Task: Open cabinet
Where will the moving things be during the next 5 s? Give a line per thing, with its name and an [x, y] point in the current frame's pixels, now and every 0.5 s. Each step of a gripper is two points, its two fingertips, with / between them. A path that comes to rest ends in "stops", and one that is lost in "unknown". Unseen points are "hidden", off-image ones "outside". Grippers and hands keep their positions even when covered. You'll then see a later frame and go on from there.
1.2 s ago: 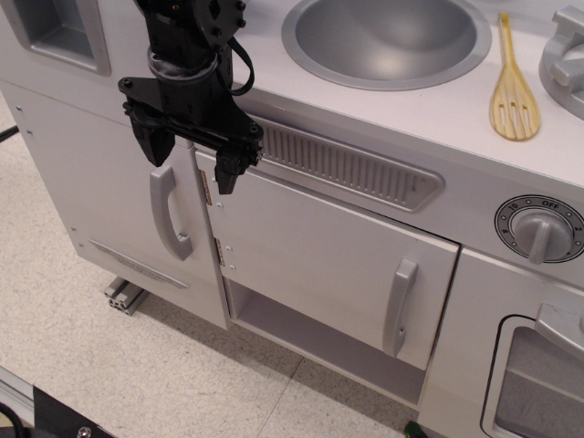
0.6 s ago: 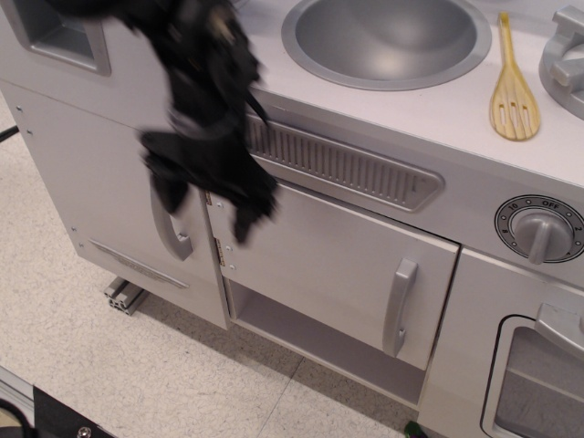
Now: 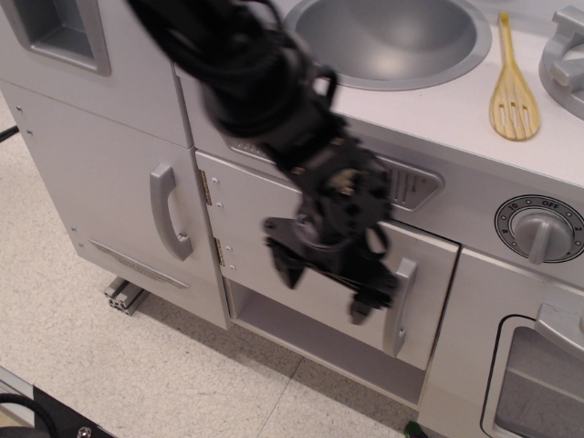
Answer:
white cabinet door: [324, 260] [324, 260] [324, 260] [318, 269] [308, 282] [305, 286] [308, 284] [304, 287] [276, 297] [213, 314] [171, 324]
black robot gripper: [291, 287]/[357, 323] [341, 296]/[409, 322] [367, 303]/[411, 320] [360, 323]/[391, 337] [325, 342]/[357, 358] [293, 288]/[346, 315] [318, 232]/[389, 265] [350, 249]/[419, 284] [317, 273]/[383, 307] [242, 281]/[308, 311] [193, 284]/[259, 311]

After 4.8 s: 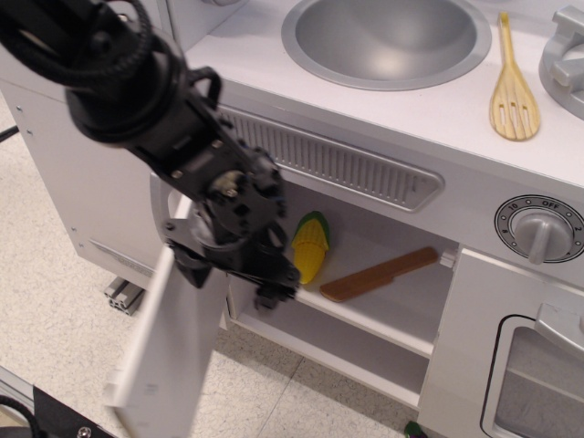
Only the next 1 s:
white cabinet door: [175, 324] [165, 324] [155, 324]
black robot gripper: [197, 287]/[263, 313] [187, 280]/[253, 307] [177, 274]/[244, 301]

